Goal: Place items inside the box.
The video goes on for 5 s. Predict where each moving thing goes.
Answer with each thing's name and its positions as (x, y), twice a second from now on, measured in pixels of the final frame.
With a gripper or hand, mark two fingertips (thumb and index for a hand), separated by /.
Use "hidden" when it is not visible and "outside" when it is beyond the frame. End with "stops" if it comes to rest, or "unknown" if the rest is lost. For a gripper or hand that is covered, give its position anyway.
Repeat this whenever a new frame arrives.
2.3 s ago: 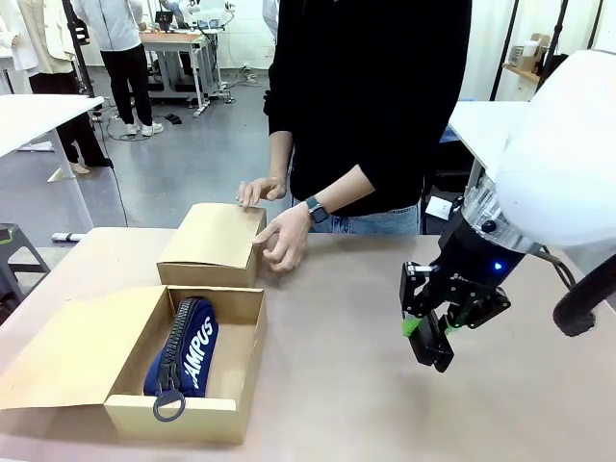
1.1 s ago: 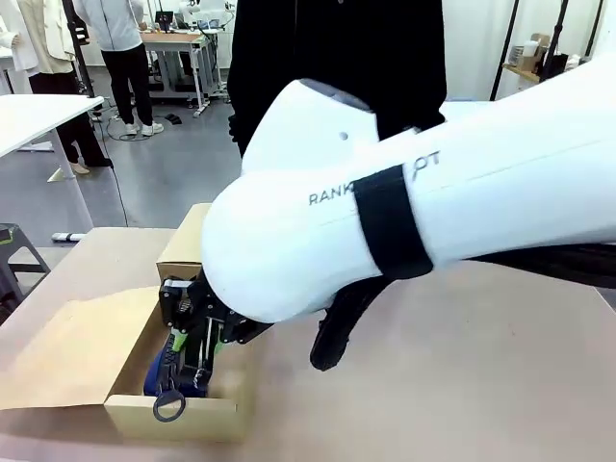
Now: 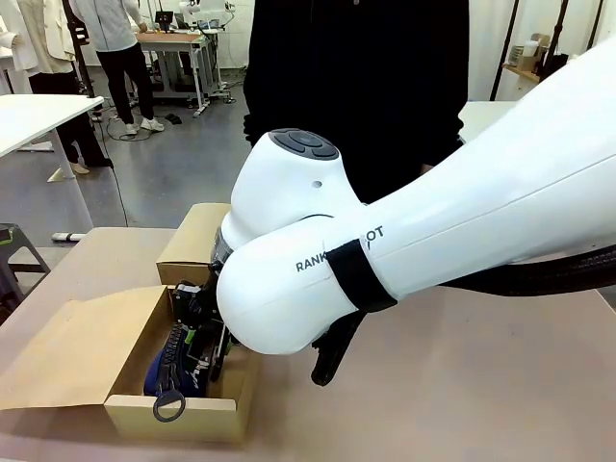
black stapler: (211, 353) (223, 380) stops
robot's left gripper: outside/(3, 236) outside/(3, 236) outside/(3, 236) outside/(3, 236) outside/(3, 236) outside/(3, 236) outside/(3, 236) outside/(3, 236) (55, 217)/(87, 226) (84, 275)/(105, 235) (73, 267)/(84, 220)
robot's right gripper: (219, 354)/(188, 344) (230, 348)/(175, 328) (244, 330)/(188, 305) (337, 290)/(302, 239) (449, 285)/(444, 227) (520, 291)/(539, 242) (516, 286)/(536, 237) stops

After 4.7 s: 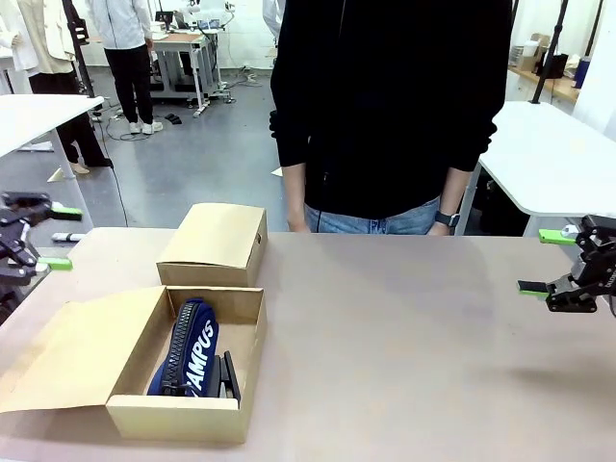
cardboard box lid: (77, 349) (77, 349) (77, 349) (77, 349) (77, 349) (75, 346) (73, 338) (84, 320) (103, 299) (178, 323) (193, 336)
robot's left gripper: (70, 268)/(80, 220) (75, 274)/(88, 228) (48, 325)/(77, 283) (25, 336)/(48, 298) (38, 359)/(57, 324) (65, 361)/(86, 327) (72, 354)/(97, 319) (61, 334)/(94, 292) (49, 305)/(94, 251) (140, 364)/(190, 313) (191, 333)/(217, 287)

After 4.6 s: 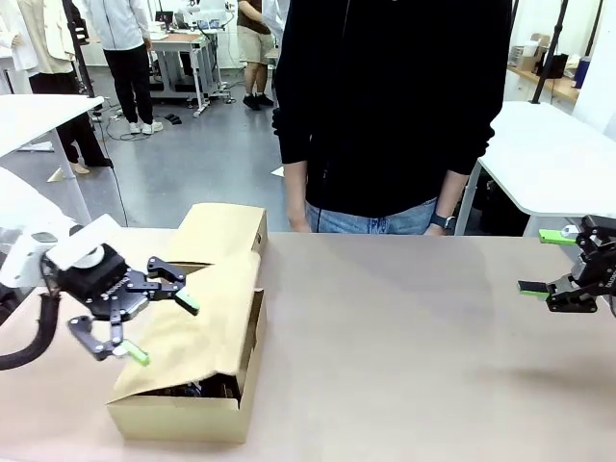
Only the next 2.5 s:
cardboard box lid: (192, 328) (194, 338) stops
hand on the left: (313, 244)/(306, 259) (319, 242)/(312, 257) (318, 241)/(311, 256) (307, 241)/(300, 257) (300, 242)/(293, 257) (299, 242)/(293, 257)
robot's left gripper: (153, 365)/(200, 316) (194, 334)/(218, 289) (202, 350)/(225, 307) (162, 330)/(187, 289) (53, 268)/(95, 267) (35, 235)/(77, 251)

